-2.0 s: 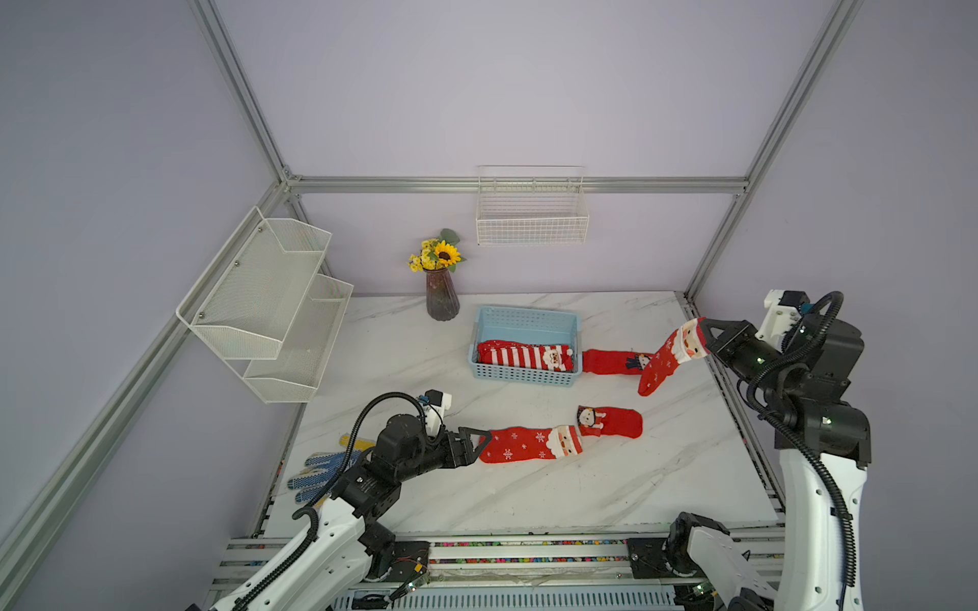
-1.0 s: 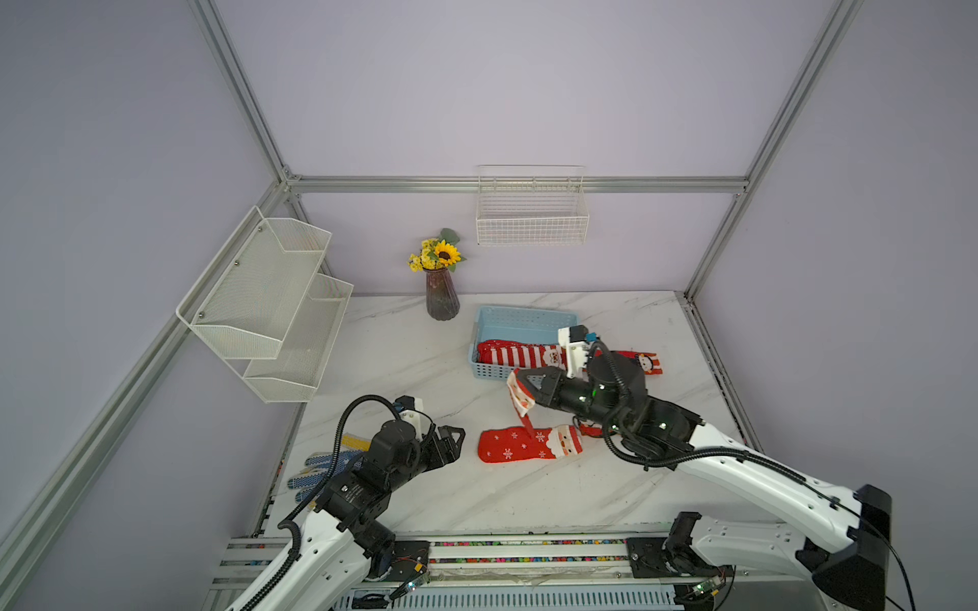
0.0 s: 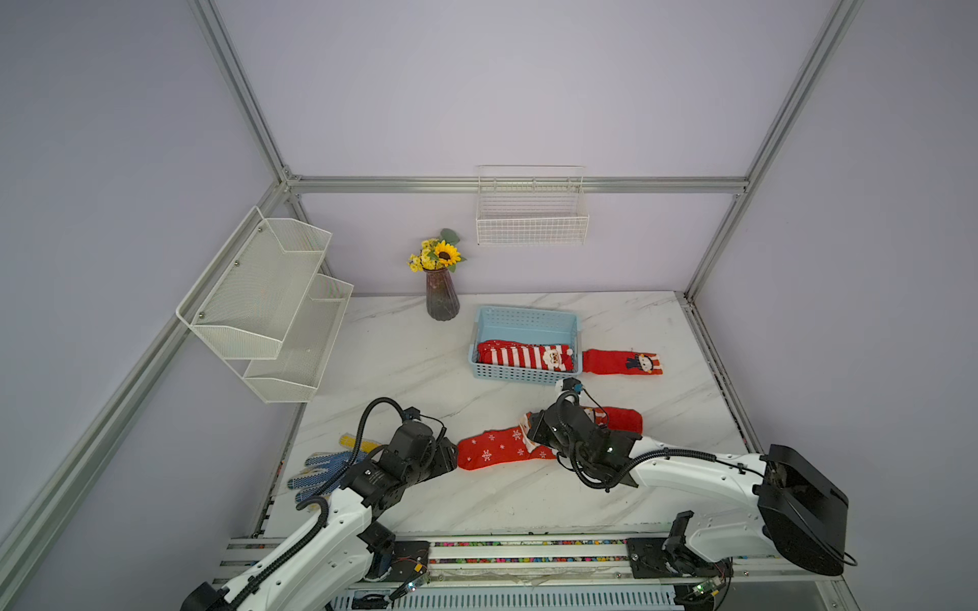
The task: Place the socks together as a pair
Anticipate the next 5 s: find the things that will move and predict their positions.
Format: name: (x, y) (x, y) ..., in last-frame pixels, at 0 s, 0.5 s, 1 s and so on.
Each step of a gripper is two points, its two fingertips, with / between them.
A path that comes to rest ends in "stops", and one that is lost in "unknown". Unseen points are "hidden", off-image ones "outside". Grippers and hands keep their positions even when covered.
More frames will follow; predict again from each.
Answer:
red Santa snowflake sock: (498, 445) (498, 445) (497, 445) (497, 445) (508, 440) (519, 438) (524, 440) (529, 441) stops
robot's left gripper: (435, 459)/(457, 449) (450, 462)/(465, 454) (453, 459)/(461, 455) (457, 457)/(462, 455) (465, 443)/(466, 443) (483, 447)/(484, 447) (483, 445)/(484, 444) (485, 446)/(486, 446) (483, 447)/(484, 447) (484, 456)/(485, 456) (470, 456)/(490, 451)
robot's right gripper: (531, 418)/(531, 418) (531, 419)/(531, 419) (526, 423)/(526, 423) (527, 423)/(527, 423) (532, 413)/(532, 413) (558, 410)/(558, 410) (568, 417)/(568, 417) (572, 419)/(572, 419) (576, 417)/(576, 417) (577, 428)/(577, 428) (574, 429)/(585, 434)

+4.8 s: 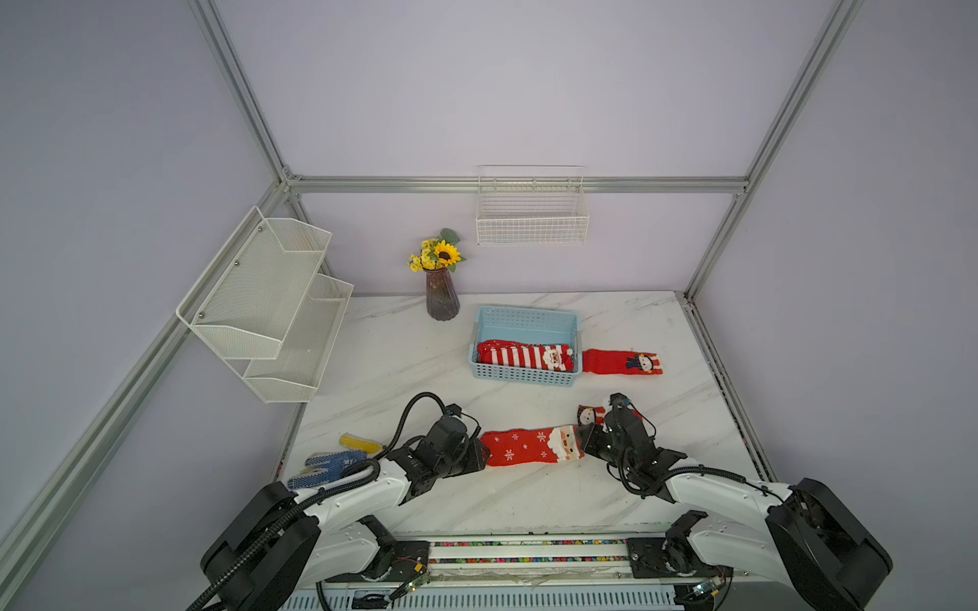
red Santa snowflake sock: (532, 446) (532, 446) (532, 446) (532, 436) (532, 417) (527, 360) (526, 346) (525, 348) stops
red Santa snowflake sock: (530, 445) (530, 445) (530, 445) (531, 436) (532, 420) (527, 361) (526, 347) (525, 349) stops
robot's left gripper: (476, 456)/(490, 453) (472, 457)/(492, 451) (481, 453)/(495, 449) (484, 457)/(485, 457) (490, 422)/(491, 422) (485, 344)/(486, 344) (480, 343)/(481, 343) (481, 343)/(482, 343) (478, 344)/(493, 343) (469, 328)/(501, 325) (484, 394)/(516, 392)
robot's right gripper: (577, 431)/(581, 433) (572, 438)/(584, 443) (571, 442)/(582, 448) (575, 445)/(575, 446) (570, 412)/(571, 412) (557, 349)/(558, 349) (562, 343)/(563, 344) (560, 344)/(561, 344) (558, 348)/(565, 350) (581, 335)/(594, 339) (592, 404)/(605, 410)

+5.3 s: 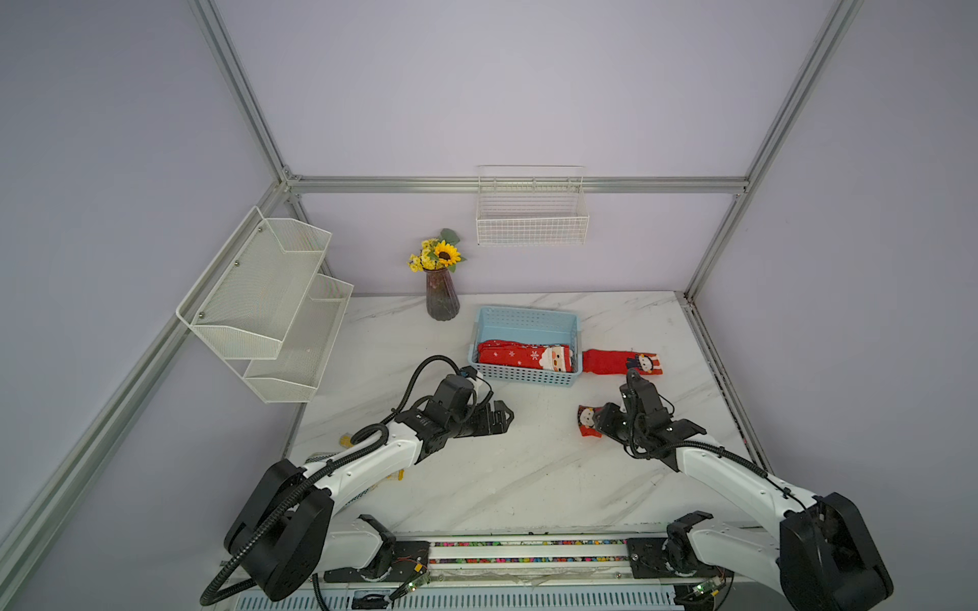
red bear sock: (610, 422) (610, 422) (608, 420) (569, 412) (563, 417) (565, 425) (565, 426) (565, 426) (565, 426) (557, 430) (552, 434)
robot's left gripper: (481, 420)/(513, 415) (490, 424)/(521, 418) (490, 427)/(520, 419) (477, 418)/(508, 409) (452, 413)/(485, 400) (458, 425)/(490, 415) (502, 426)/(519, 423) (529, 418)/(532, 417) (530, 417)/(531, 417) (514, 428)/(515, 428) (498, 444)/(500, 444)
robot's right gripper: (594, 417)/(605, 423) (598, 419)/(608, 426) (601, 422)/(601, 422) (573, 386)/(573, 386) (557, 388)/(557, 388) (593, 401)/(615, 407) (597, 427)/(612, 433) (585, 424)/(590, 427) (578, 423)/(583, 425) (581, 429)/(586, 431) (574, 421)/(579, 424)

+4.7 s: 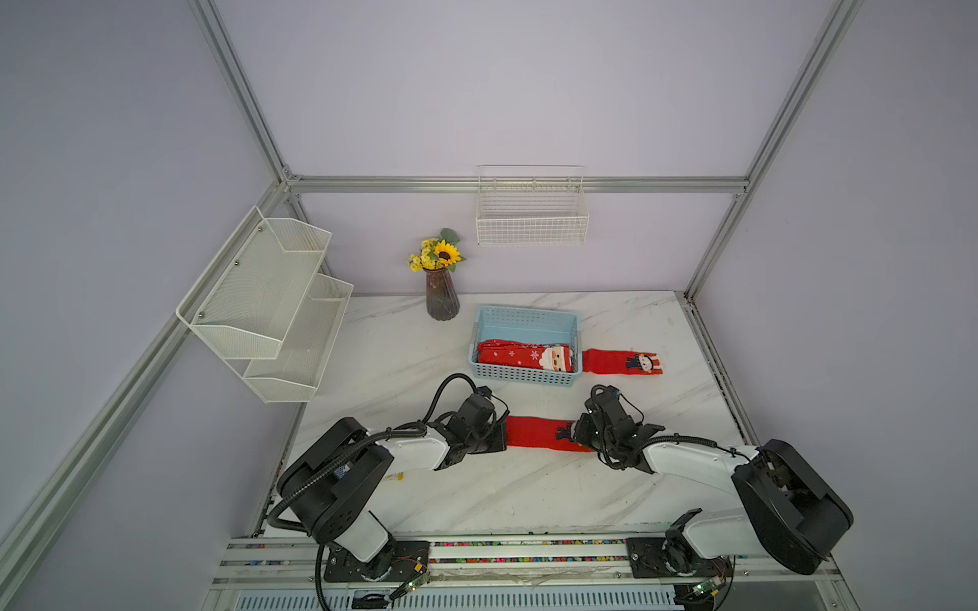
red bear sock: (622, 362) (622, 362) (622, 362) (622, 362) (622, 362) (622, 362) (622, 362) (621, 361) (621, 361) (638, 370) (663, 377)
robot's left gripper: (506, 437)/(507, 437) (503, 434)/(508, 434) (516, 429)/(521, 429) (505, 424)/(512, 424) (455, 398)/(481, 393) (425, 406)/(460, 396) (432, 410)/(465, 399) (438, 412)/(470, 403) (452, 421)/(480, 412) (466, 416)/(492, 406) (479, 412)/(504, 400)
robot's right gripper: (576, 429)/(581, 431) (559, 411)/(563, 413) (555, 432)/(558, 434) (556, 415)/(562, 418) (634, 334)/(641, 340) (672, 345)/(679, 352) (660, 353)/(669, 362) (653, 361)/(663, 369) (657, 367)/(657, 367) (679, 341)/(679, 341) (696, 346)/(696, 346)

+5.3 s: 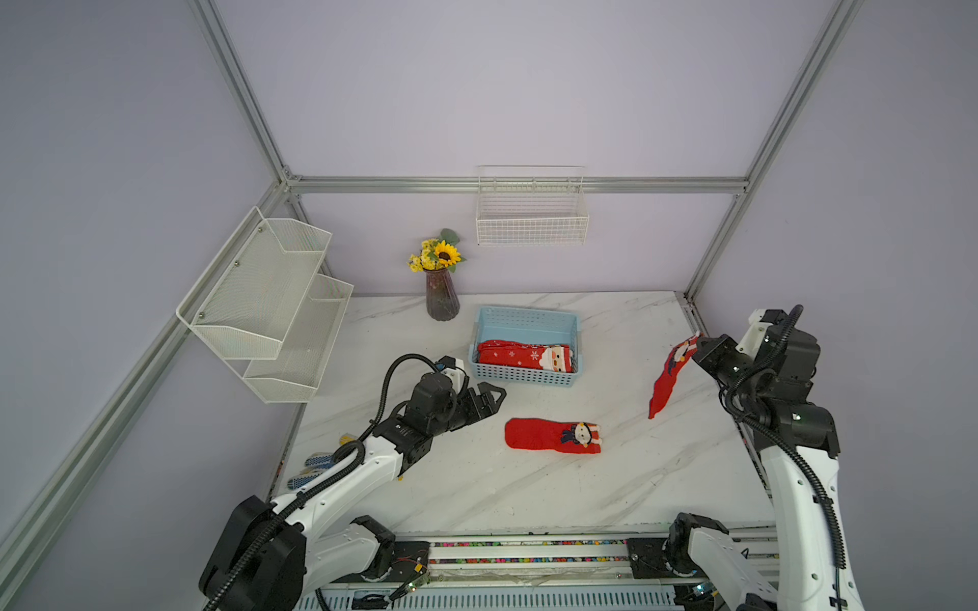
red bear sock: (671, 374) (639, 373) (533, 401) (525, 436) (538, 443) (539, 443) (539, 443) (540, 442) stops
robot's left gripper: (480, 405)/(505, 393) (477, 405)/(503, 393) (458, 411)/(484, 395) (446, 423)/(474, 405) (459, 443)/(483, 430) (470, 447)/(490, 438) (478, 446)/(494, 440) (487, 443)/(497, 440) (492, 443)/(493, 443) (491, 445)/(492, 445) (504, 438)/(505, 438)
robot's right gripper: (697, 340)/(697, 340) (660, 338)/(660, 338) (531, 369)/(531, 369) (560, 416)/(576, 422) (590, 410)/(602, 415) (587, 441)/(596, 445) (582, 437)/(590, 440) (581, 435)/(591, 440) (584, 437)/(586, 438) (583, 429)/(583, 429) (585, 411)/(585, 411)

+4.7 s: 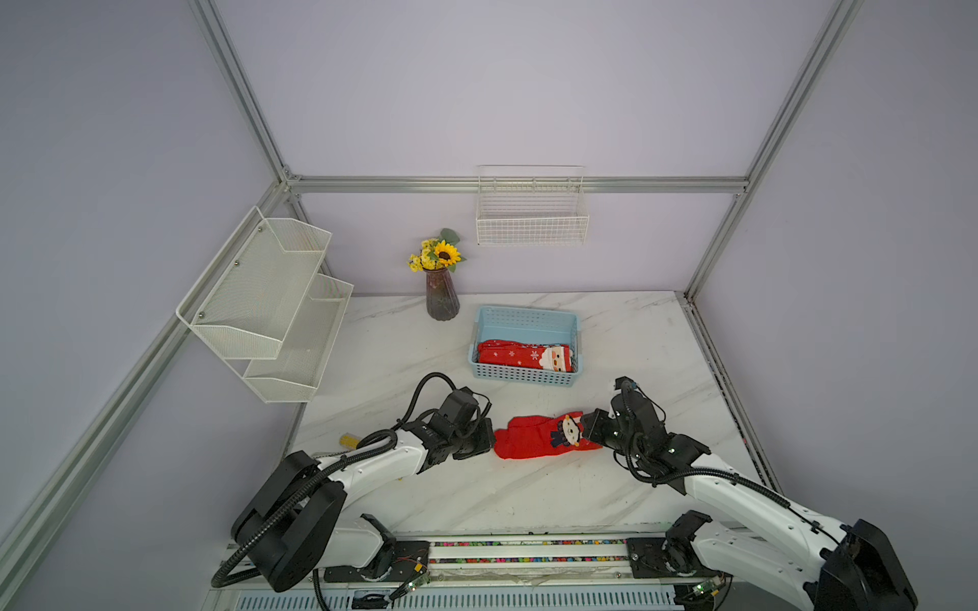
robot's left gripper: (495, 440)/(495, 440) (500, 439)/(505, 438) (494, 452)/(508, 448) (504, 445)/(509, 444) (503, 444)/(504, 444) (509, 432)/(511, 432) (501, 444)/(513, 441) (513, 436)/(517, 435) (509, 437)/(510, 437) (510, 430)/(511, 430) (497, 418)/(503, 417)
robot's right gripper: (582, 419)/(582, 419) (585, 413)/(585, 413) (582, 413)/(582, 413) (583, 417)/(583, 417) (583, 417)/(583, 417) (590, 411)/(590, 411) (588, 412)/(588, 412) (589, 417)/(589, 417) (588, 420)/(588, 420) (581, 411)/(581, 411) (548, 387)/(548, 387)

